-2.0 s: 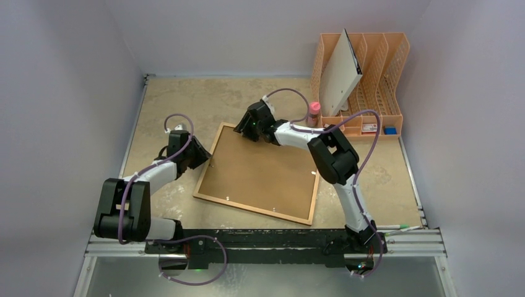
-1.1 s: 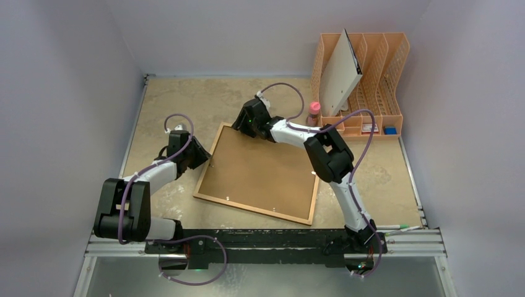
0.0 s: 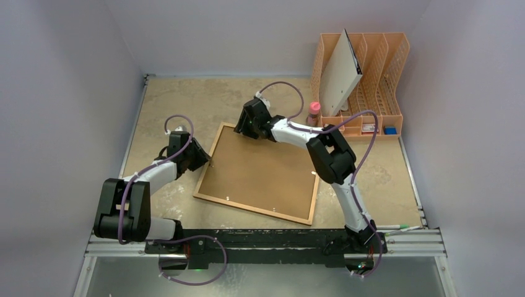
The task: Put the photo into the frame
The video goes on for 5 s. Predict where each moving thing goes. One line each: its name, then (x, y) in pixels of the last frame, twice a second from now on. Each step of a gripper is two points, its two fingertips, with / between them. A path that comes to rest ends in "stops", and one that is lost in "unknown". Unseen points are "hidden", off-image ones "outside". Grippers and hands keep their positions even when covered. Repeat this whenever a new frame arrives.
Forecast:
robot's right gripper: (236, 130)/(245, 133) (238, 128)/(247, 131) (240, 119)/(253, 114) (243, 132)/(256, 117) (244, 132)/(255, 118) (246, 128)/(253, 120) (246, 126)/(252, 119) (246, 126)/(255, 116) (248, 128)/(258, 118) (249, 130)/(258, 121) (251, 127)/(253, 125)

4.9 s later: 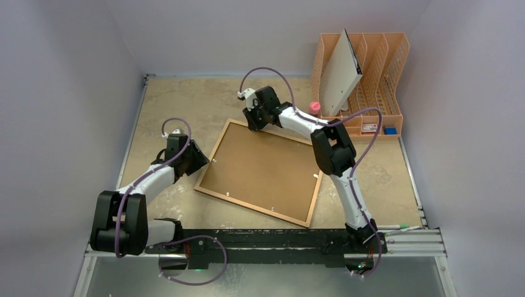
robot's right gripper: (251, 127)/(254, 125) (249, 127)/(258, 121) (252, 128)/(265, 120) (250, 130)/(263, 122) (252, 130)/(258, 126) stops

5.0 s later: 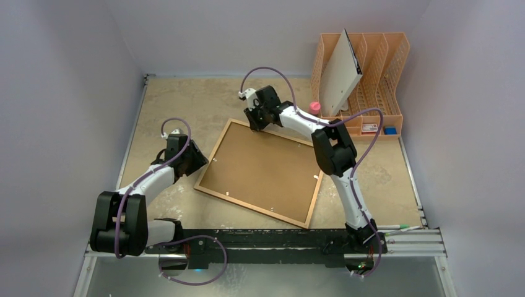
wooden picture frame: (265, 170) (265, 170) (265, 170) (265, 170) (264, 168) (254, 158) (241, 149) stops
robot's left gripper: (199, 166)/(207, 160) (198, 166)/(207, 160) (195, 165)/(205, 158) (190, 182)/(201, 172) (199, 191)/(209, 181) (198, 175)/(208, 165) (184, 160)/(194, 150) (167, 147)/(177, 136) (163, 147)/(175, 134) (164, 147)/(176, 134) (167, 152)/(180, 137)
robot's right gripper: (252, 128)/(255, 126) (259, 113)/(274, 108) (314, 137)/(336, 143) (320, 158)/(336, 168) (309, 159)/(322, 167) (292, 155)/(306, 161) (287, 157)/(304, 161) (231, 160)/(246, 150) (219, 189)/(229, 176) (218, 187)/(223, 179) (222, 181)/(222, 180)

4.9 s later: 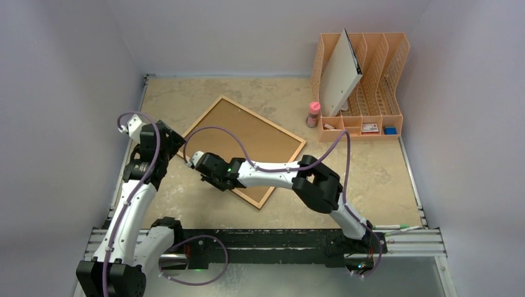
wooden picture frame: (240, 148) (241, 148) (239, 146) (237, 144) (237, 142) (237, 139) (235, 136) (238, 135) (238, 135) (237, 131) (236, 124)
robot's left gripper: (166, 150)/(179, 136) (178, 166)/(190, 151) (186, 172)/(197, 157) (192, 169)/(202, 155) (200, 159)/(205, 150) (201, 153)/(204, 148) (201, 140)/(204, 134) (204, 138)/(206, 132) (204, 137)/(206, 132) (190, 123)/(200, 110) (149, 102)/(165, 86)
robot's right gripper: (221, 182)/(222, 180) (222, 181)/(222, 181) (220, 176)/(220, 176) (217, 170)/(217, 170) (216, 166)/(216, 166) (213, 161)/(223, 149) (213, 164)/(226, 143) (221, 173)/(231, 153) (231, 158)/(233, 155) (230, 154)/(232, 150) (230, 141)/(233, 136)

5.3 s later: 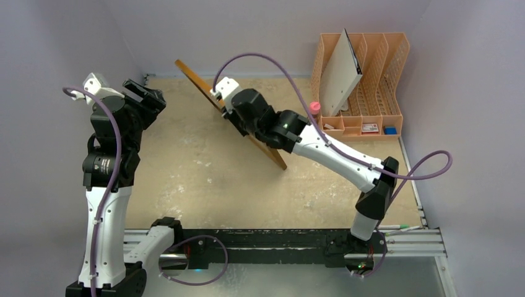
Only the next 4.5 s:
wooden picture frame: (235, 118) (252, 102) (249, 109) (246, 126) (247, 136) (245, 143) (244, 148) stops
robot's left gripper: (143, 107)/(159, 91) (167, 128)/(182, 114) (190, 153)/(203, 140) (187, 162)/(199, 148) (195, 164)/(207, 152) (201, 162)/(213, 152) (200, 162)/(212, 152) (199, 164)/(211, 154) (186, 153)/(201, 143) (154, 143)/(174, 135)
robot's right gripper: (236, 118)/(240, 114) (264, 88)/(268, 87) (278, 96)/(281, 97) (275, 128)/(278, 130) (277, 145)/(280, 147) (277, 156)/(280, 158) (277, 159)/(281, 160) (280, 161)/(290, 165) (296, 148)/(308, 152) (342, 124)/(365, 134)

